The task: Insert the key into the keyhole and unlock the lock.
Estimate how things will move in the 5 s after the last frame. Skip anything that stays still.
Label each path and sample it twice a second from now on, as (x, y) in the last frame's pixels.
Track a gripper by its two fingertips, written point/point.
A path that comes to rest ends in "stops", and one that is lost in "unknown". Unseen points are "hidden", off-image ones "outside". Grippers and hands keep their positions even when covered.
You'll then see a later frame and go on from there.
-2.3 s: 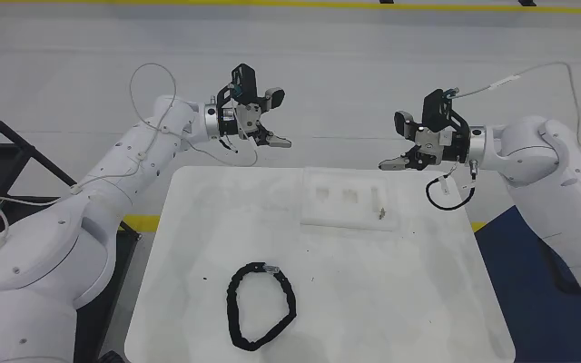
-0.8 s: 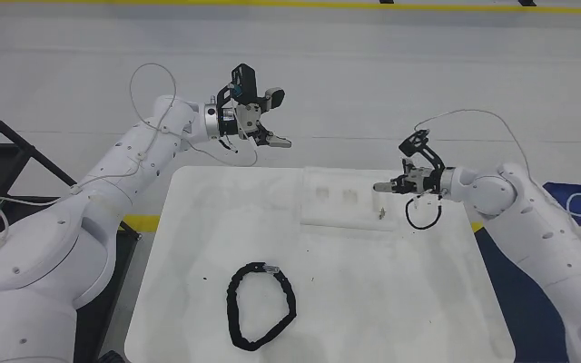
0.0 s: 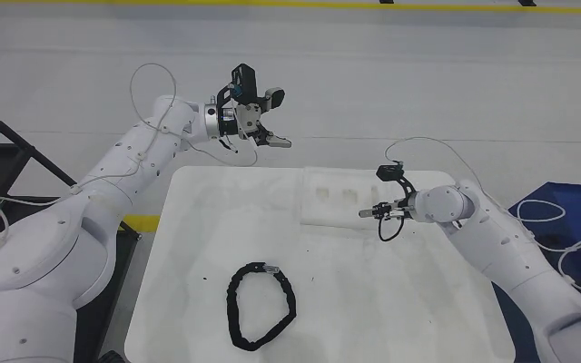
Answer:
small metal key: hidden hidden hidden hidden (382, 213) (382, 213) (382, 213) (374, 209) (365, 205) (355, 200) (353, 193)
robot's right gripper: (358, 214)/(393, 210) (358, 214)/(393, 210) (357, 220)/(390, 212) (358, 219)/(388, 208) (368, 214)/(384, 208) (372, 216)/(383, 212) (377, 215)/(382, 214) (379, 212)/(379, 212) (379, 199)/(379, 198) (354, 197)/(355, 197) (347, 193)/(347, 193)

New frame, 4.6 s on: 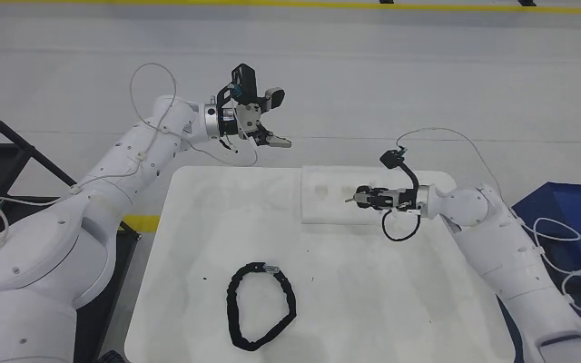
small metal key: (353, 199) (352, 191) (359, 187) stops
robot's left gripper: (283, 92)/(291, 145) (283, 92)/(291, 145) (283, 92)/(291, 145) (282, 95)/(291, 148) (275, 135)/(279, 186) (277, 177)/(269, 231) (274, 209)/(257, 260) (276, 217)/(258, 267) (274, 221)/(261, 271) (276, 235)/(264, 286) (275, 241)/(261, 290)
robot's right gripper: (352, 197)/(352, 197) (349, 190)/(349, 190) (363, 184)/(363, 184) stops

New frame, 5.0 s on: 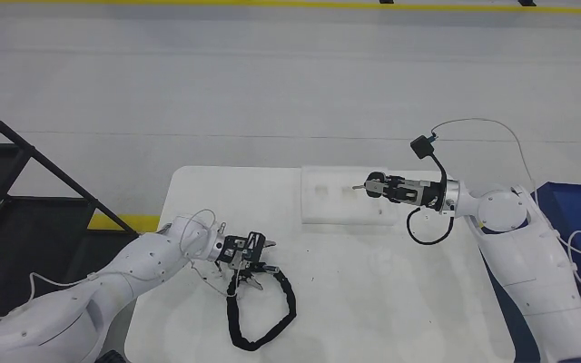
small metal key: (360, 187) (360, 187) (360, 187) (359, 189) (353, 199) (349, 209) (345, 217) (343, 222) stops
black chain lock: (261, 306) (261, 306) (261, 307) (267, 295) (283, 271) (293, 262) (302, 254) (311, 246) (319, 238) (322, 244) (323, 245)
robot's left gripper: (275, 241)/(261, 290) (275, 255)/(268, 281) (273, 269)/(273, 271) (286, 253)/(285, 255) (302, 240)/(302, 242) (313, 233)/(313, 236) (313, 233)/(313, 235) (323, 231)/(323, 234) (327, 222)/(327, 225) (331, 221)/(332, 224) (333, 222)/(333, 225)
robot's right gripper: (363, 184)/(363, 184) (363, 184)/(363, 184) (363, 184)/(363, 184) (363, 184)/(363, 184) (351, 202)/(352, 201) (347, 212)/(347, 212) (347, 212)/(347, 212) (340, 220)/(340, 220) stops

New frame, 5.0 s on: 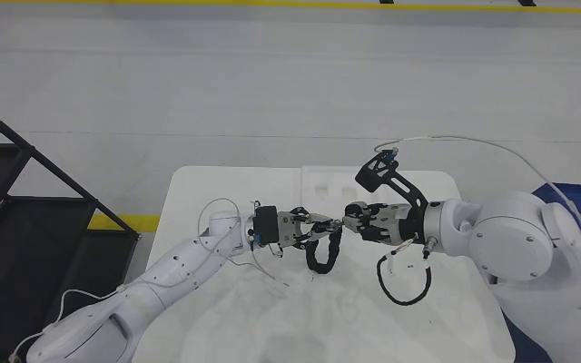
small metal key: (345, 222) (345, 222) (346, 222) (346, 221) (349, 219) (351, 216) (351, 211) (349, 203) (349, 202) (353, 210) (352, 218)
robot's left gripper: (333, 222)/(333, 225) (332, 221)/(332, 223) (332, 220)/(333, 223) (334, 220)/(335, 223) (334, 222)/(335, 225) (334, 218)/(334, 221) (334, 211)/(334, 214) (334, 206)/(334, 208) (336, 206)/(336, 208) (338, 212)/(338, 215) (336, 219)/(336, 222)
robot's right gripper: (342, 220)/(342, 220) (342, 220)/(343, 220) (343, 220)/(344, 220) (342, 220)/(343, 220) (332, 223)/(349, 208) (344, 247)/(368, 183) (350, 260)/(365, 192) (348, 269)/(358, 198) (344, 275)/(352, 204) (358, 258)/(363, 187) (359, 236)/(364, 188)

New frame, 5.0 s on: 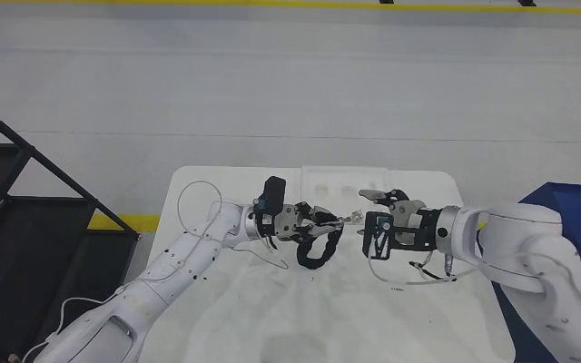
small metal key: (352, 218) (350, 221) (347, 219) (345, 218) (344, 219) (341, 228) (340, 256) (341, 286) stops
black chain lock: (320, 241) (318, 245) (315, 244) (315, 243) (317, 245) (315, 251) (308, 260) (304, 271) (305, 277) stops
robot's left gripper: (336, 219)/(336, 222) (334, 220)/(334, 223) (331, 218)/(331, 221) (330, 218)/(330, 220) (333, 220)/(333, 222) (333, 223)/(333, 226) (325, 248)/(325, 251) (325, 287)/(324, 290) (330, 240)/(321, 289) (314, 149)/(310, 204) (301, 100)/(309, 150)
robot's right gripper: (359, 236)/(364, 188) (351, 223)/(352, 207) (349, 225)/(350, 206) (343, 225)/(344, 212) (339, 218)/(340, 217) (331, 222)/(332, 216) (342, 250)/(357, 187) (353, 249)/(369, 188) (361, 240)/(376, 181) (381, 194)/(394, 141) (380, 172)/(392, 120)

